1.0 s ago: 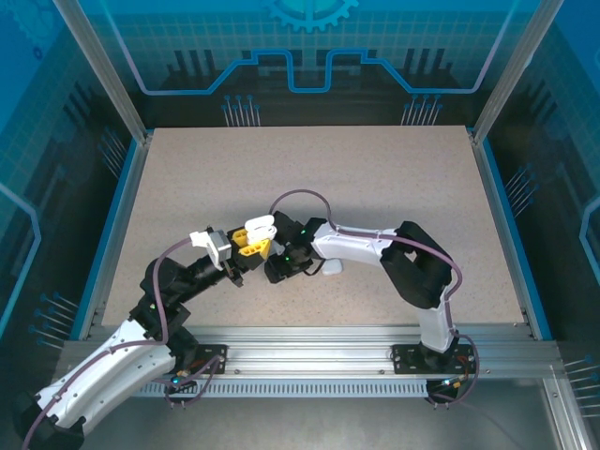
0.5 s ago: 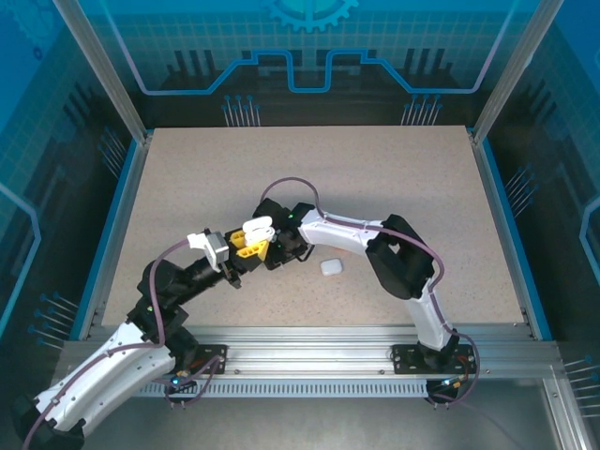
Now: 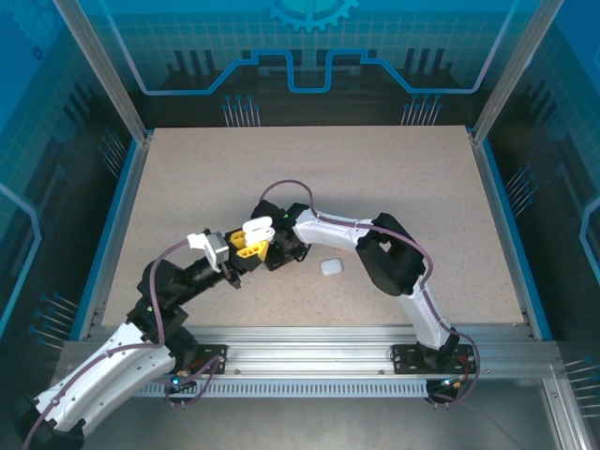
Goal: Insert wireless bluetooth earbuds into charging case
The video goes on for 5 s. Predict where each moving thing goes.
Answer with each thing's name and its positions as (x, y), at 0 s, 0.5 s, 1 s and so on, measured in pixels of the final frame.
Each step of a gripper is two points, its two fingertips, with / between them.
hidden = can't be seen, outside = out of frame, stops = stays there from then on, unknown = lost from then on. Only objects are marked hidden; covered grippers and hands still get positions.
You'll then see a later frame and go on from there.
white earbud charging case: (259, 231) (259, 232) (260, 233) (270, 224) (280, 215) (291, 206) (291, 204) (291, 201) stops
robot's left gripper: (260, 232)/(264, 239) (260, 233)/(264, 239) (260, 233)/(265, 240) (262, 232)/(267, 239) (281, 220)/(285, 226) (293, 209)/(297, 215) (296, 204)/(301, 210) (295, 202)/(300, 207) stops
robot's right gripper: (272, 265)/(285, 259) (273, 265)/(282, 261) (275, 266)/(282, 263) (296, 252)/(303, 250) (317, 207)/(324, 205) (303, 197)/(309, 193) (288, 199)/(295, 196) (285, 201)/(292, 198) (286, 203)/(295, 199) (286, 206)/(299, 199) (288, 206)/(306, 196)

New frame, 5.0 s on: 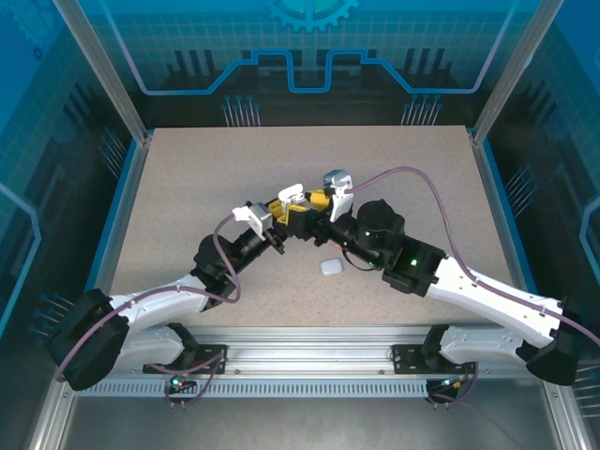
white earbud charging case: (292, 198) (290, 201) (290, 212) (293, 215) (293, 219) (292, 224) (295, 232) (301, 242) (306, 249) hidden (307, 255)
white wireless earbud: (298, 198) (296, 200) (297, 212) (300, 216) hidden hidden hidden hidden hidden hidden hidden
robot's left gripper: (294, 199)/(300, 205) (292, 202)/(297, 207) (292, 215)/(295, 221) (298, 218)/(300, 225) (298, 218)/(300, 224) (297, 219)/(299, 225) (295, 231)/(298, 236) (302, 249)/(306, 250) (307, 256)/(311, 256) (302, 258)/(314, 257) (271, 232)/(294, 234)
robot's right gripper: (288, 206)/(306, 196) (308, 193)/(336, 178) (311, 216)/(327, 199) (298, 230)/(307, 212) (295, 223)/(302, 208) (314, 212)/(333, 199) (344, 228)/(372, 219) (353, 229)/(384, 222) (359, 230)/(391, 224) (365, 231)/(398, 226) (386, 221)/(421, 221)

